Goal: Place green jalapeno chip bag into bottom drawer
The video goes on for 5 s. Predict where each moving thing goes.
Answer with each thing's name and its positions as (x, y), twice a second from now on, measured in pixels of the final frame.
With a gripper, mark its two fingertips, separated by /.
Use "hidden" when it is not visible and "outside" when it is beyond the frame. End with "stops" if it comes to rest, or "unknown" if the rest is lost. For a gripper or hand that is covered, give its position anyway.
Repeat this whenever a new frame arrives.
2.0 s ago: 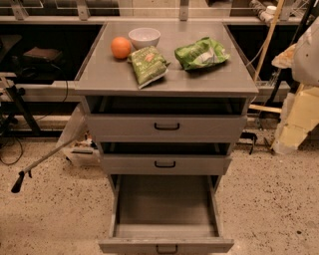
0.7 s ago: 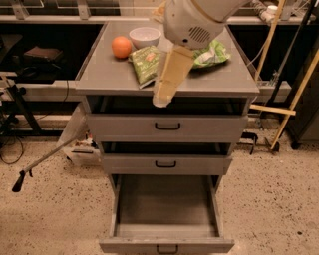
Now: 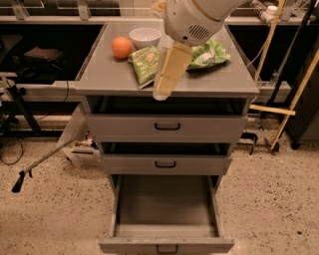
green jalapeno chip bag: (148, 66) (148, 66) (148, 66) (148, 66) (148, 66) (148, 66) (148, 66) (150, 64) (146, 62) (144, 57) (153, 27)
robot gripper: (159, 98)/(151, 10) (158, 86)/(152, 21) (150, 84)/(144, 28) (149, 83)/(145, 29) (153, 81)/(154, 31) (152, 77)/(154, 31) (150, 83)/(152, 38) (148, 79)/(150, 45) (145, 74)/(148, 45) (146, 70)/(146, 41) (156, 39)/(156, 19)

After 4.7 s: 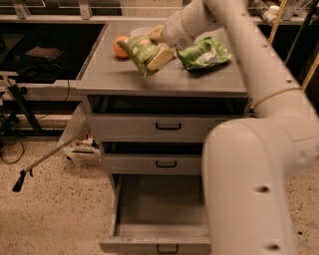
green jalapeno chip bag: (144, 54) (158, 13) hidden (152, 0) (158, 20) (167, 51) (186, 113) (207, 174) (204, 188) (186, 198) (169, 207)
robot gripper: (149, 68)/(148, 37) (160, 25)/(160, 9) outside (155, 8)/(160, 0) (159, 37)/(169, 16) (165, 80)/(183, 40) (185, 142)/(198, 99) (208, 200)/(213, 161) (207, 213)/(210, 175) (189, 221)/(191, 186) (171, 227)/(174, 196)

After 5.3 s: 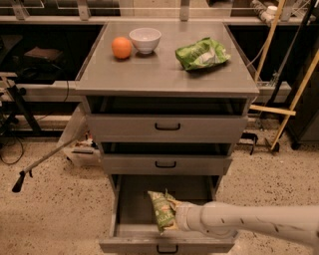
green jalapeno chip bag: (163, 210) (168, 203) (173, 197) (177, 194) (179, 200) (181, 205) (184, 214) stops
robot gripper: (164, 228)/(168, 200) (168, 220)/(172, 194) (171, 212)/(177, 187) (174, 208)/(180, 185) (177, 212)/(181, 190) (179, 216)/(182, 195) (181, 224)/(184, 203) (181, 224)/(184, 203) (181, 224)/(185, 202) (183, 232)/(186, 197) (185, 230)/(193, 191)

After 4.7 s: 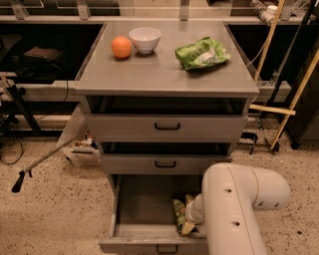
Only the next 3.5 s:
robot gripper: (183, 234)/(187, 195) (186, 228)/(196, 188) (189, 222)/(205, 181) (191, 218)/(213, 176) (191, 216)/(216, 172) (193, 211)/(222, 167) (194, 190)/(232, 138) (192, 172)/(238, 112)

